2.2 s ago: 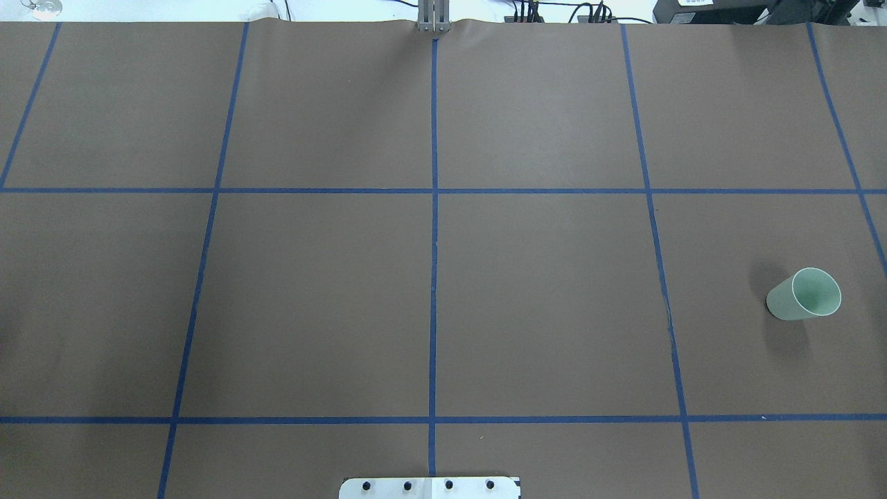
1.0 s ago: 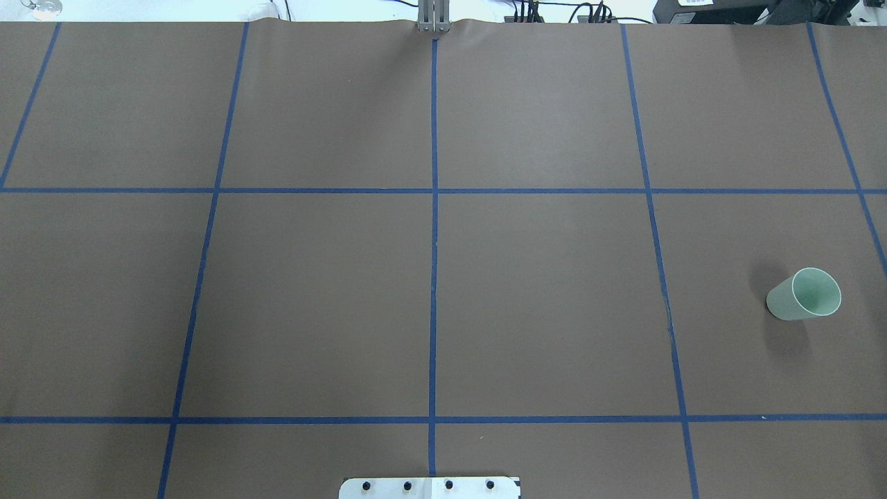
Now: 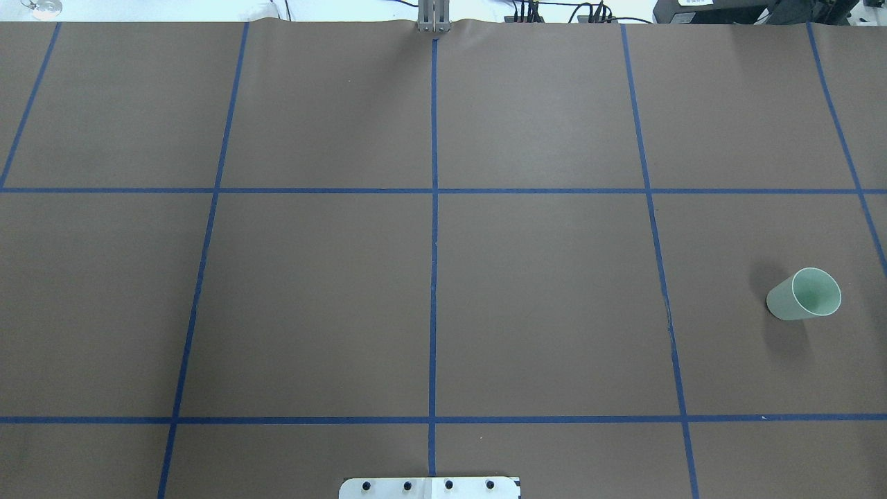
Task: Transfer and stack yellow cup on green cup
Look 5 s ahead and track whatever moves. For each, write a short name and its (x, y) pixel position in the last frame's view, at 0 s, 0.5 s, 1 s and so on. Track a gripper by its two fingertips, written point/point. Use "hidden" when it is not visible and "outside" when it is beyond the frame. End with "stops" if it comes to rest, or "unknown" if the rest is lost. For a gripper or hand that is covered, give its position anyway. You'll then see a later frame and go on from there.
yellow cup: hidden hidden hidden hidden (125, 54) (306, 138) (417, 212) (431, 218) (441, 221) (450, 223) (450, 223)
left gripper: outside outside outside outside (105, 44)/(152, 49) (287, 127)/(334, 141) (402, 193)/(445, 221) (417, 197)/(459, 228) (428, 198)/(467, 233) (439, 198)/(476, 237) (439, 198)/(477, 237)
right gripper: outside outside outside outside outside outside outside outside outside (460, 159)/(528, 175) (453, 183)/(522, 194)

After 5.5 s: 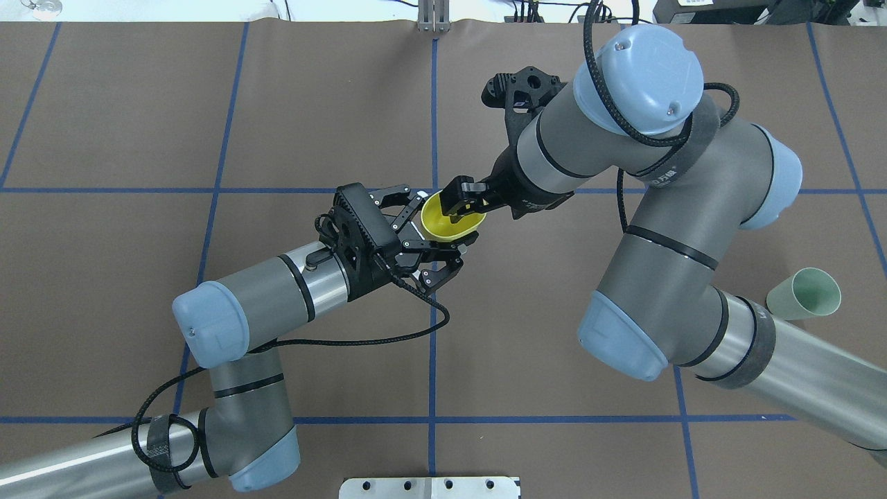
yellow cup: (449, 223) (448, 223) (447, 223) (447, 223) (447, 223) (451, 219) (455, 215) (463, 207) (513, 158) (627, 122) (738, 118)
left gripper: (439, 198)/(477, 237) (439, 198)/(477, 237) (439, 198)/(477, 237) (439, 198)/(477, 237) (439, 198)/(477, 237) (438, 194)/(477, 240) (436, 190)/(477, 242) (435, 187)/(476, 244) (431, 187)/(472, 243) (399, 156)/(439, 209) (319, 86)/(360, 137)
right gripper: (446, 209)/(516, 215) (453, 215)/(501, 221) (456, 218)/(489, 224) (455, 218)/(478, 226) (455, 217)/(469, 227) (459, 212)/(473, 222) (463, 208)/(477, 216) (472, 198)/(485, 207) (523, 148)/(536, 158) (642, 116)/(655, 122) (756, 115)/(771, 115)

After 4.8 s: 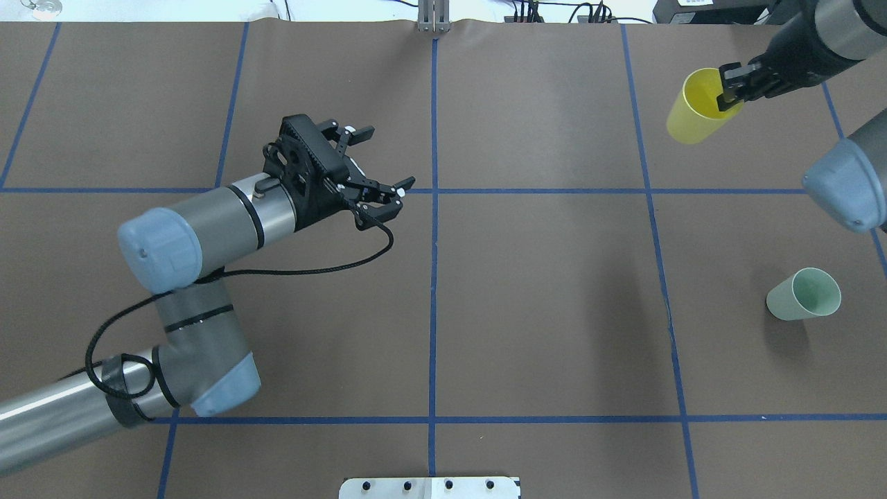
yellow cup: (704, 105) (790, 138) (841, 166) (862, 191) (863, 207) (850, 236) (845, 266) (846, 279) (849, 283) (845, 285) (838, 285)
left gripper: (373, 130)/(413, 180) (219, 26)/(261, 76) (86, 0)/(127, 46) outside outside outside outside outside outside outside outside
right gripper: (722, 103)/(736, 104) (806, 134)/(823, 134) (856, 161)/(872, 161) (878, 186)/(886, 186) (879, 203)/(886, 203) (863, 232)/(880, 233) (857, 263)/(877, 264) (858, 275)/(878, 277) (861, 279)/(881, 282) (856, 280)/(876, 283) (848, 281)/(868, 284)

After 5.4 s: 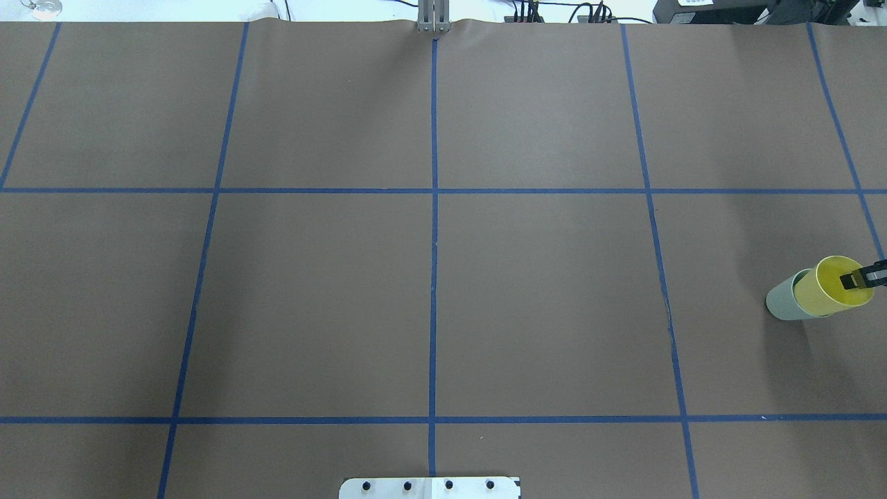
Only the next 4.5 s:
yellow cup: (833, 286) (829, 286) (821, 286) (814, 292) stops
right gripper: (843, 281)/(862, 284) (839, 281)/(858, 283) (829, 280)/(849, 282) (818, 284)/(839, 285) outside outside outside outside outside outside

